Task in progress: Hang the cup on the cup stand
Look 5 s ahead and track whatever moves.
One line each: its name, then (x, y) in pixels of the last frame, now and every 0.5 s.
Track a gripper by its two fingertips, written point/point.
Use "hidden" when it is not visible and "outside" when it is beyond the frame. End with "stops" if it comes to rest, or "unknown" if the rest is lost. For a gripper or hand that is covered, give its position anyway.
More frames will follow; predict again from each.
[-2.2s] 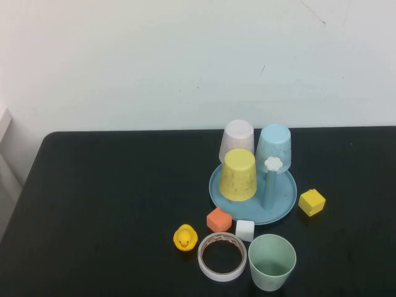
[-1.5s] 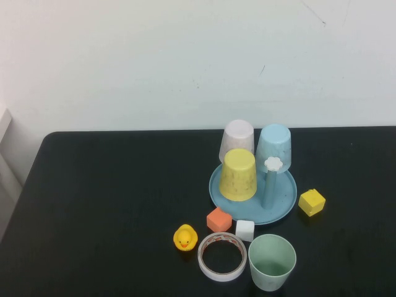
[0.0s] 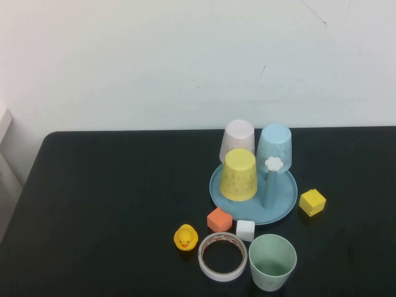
light green cup: (272, 262) (272, 262) (272, 262) (271, 263) (269, 264) (264, 254) (241, 204) (197, 156) (181, 128) (166, 122) (150, 116)
robot's left gripper: outside (120, 226)/(120, 226) (218, 232)/(218, 232) (257, 244)/(285, 266) (260, 261)/(282, 276) (266, 269)/(267, 269) (238, 198)/(239, 198) (191, 135)/(192, 136) (170, 104)/(171, 105) (162, 100)/(163, 100) (143, 91)/(144, 92)
robot's right gripper: outside outside outside outside outside outside outside outside (364, 238)/(365, 239) (235, 185)/(247, 223) (195, 152)/(206, 189)

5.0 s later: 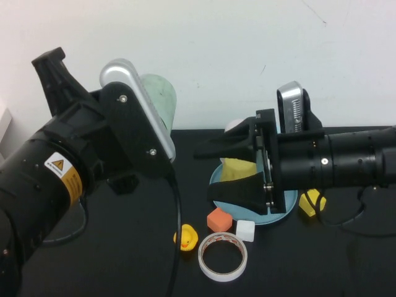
light green cup: (150, 116) (150, 117) (158, 121) (162, 122) (166, 123) (167, 124) (165, 124) (158, 122) stops
robot's left gripper: (143, 91)/(144, 92) (143, 91)/(144, 92) (154, 96)/(154, 96) (157, 97)/(157, 98) (161, 100)/(162, 100) (165, 101)/(166, 102) (166, 102)/(166, 102) (165, 102)/(165, 103) (164, 103)/(165, 104) (168, 101)/(172, 112) (166, 96)/(177, 118)
robot's right gripper: (195, 152)/(206, 189) (206, 118)/(212, 165) (217, 113)/(228, 149) (220, 115)/(236, 142) (206, 109)/(216, 146) (177, 82)/(189, 122) (164, 87)/(178, 128) (151, 89)/(166, 129) (150, 89)/(164, 127) (146, 91)/(161, 129) (147, 94)/(162, 131)

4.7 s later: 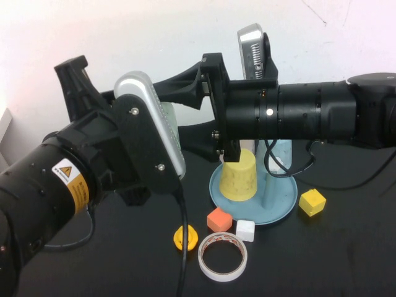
light green cup: (155, 124) (160, 125) (171, 125) (178, 120) (208, 105) (255, 82) (285, 72) (290, 66) (291, 64) (285, 84) (279, 112)
robot's left gripper: (166, 96)/(176, 117) (167, 96)/(178, 119) (183, 104)/(194, 128) (184, 106)/(196, 129) (193, 110)/(207, 133) (137, 119)/(137, 119) (111, 237)/(111, 237) (106, 262)/(106, 262) stops
robot's right gripper: (144, 94)/(159, 132) (152, 92)/(167, 128) (160, 88)/(176, 121) (168, 85)/(184, 116) (204, 67)/(218, 96) (255, 52)/(267, 65) (280, 57)/(288, 39) (282, 60)/(296, 30) (282, 60)/(297, 30) (280, 76)/(292, 47) (269, 123)/(276, 97)

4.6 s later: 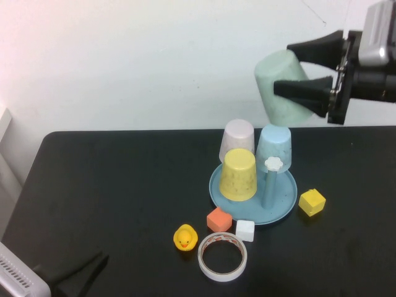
light green cup: (284, 88) (278, 118) (271, 147) (273, 168) (274, 181) stops
robot's right gripper: (276, 88)/(286, 60) (268, 130)/(275, 105) (265, 147)/(272, 123) (263, 150)/(271, 126) (281, 109)/(283, 102) (326, 136)/(326, 136) outside outside outside outside outside

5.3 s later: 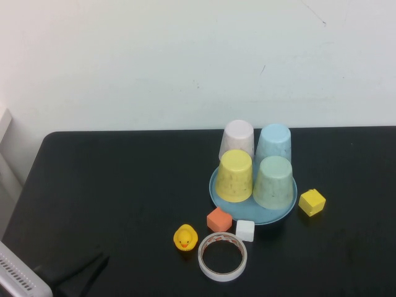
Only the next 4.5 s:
robot's left gripper: (108, 265)/(109, 265) (67, 254)/(68, 254) outside outside outside outside outside stops

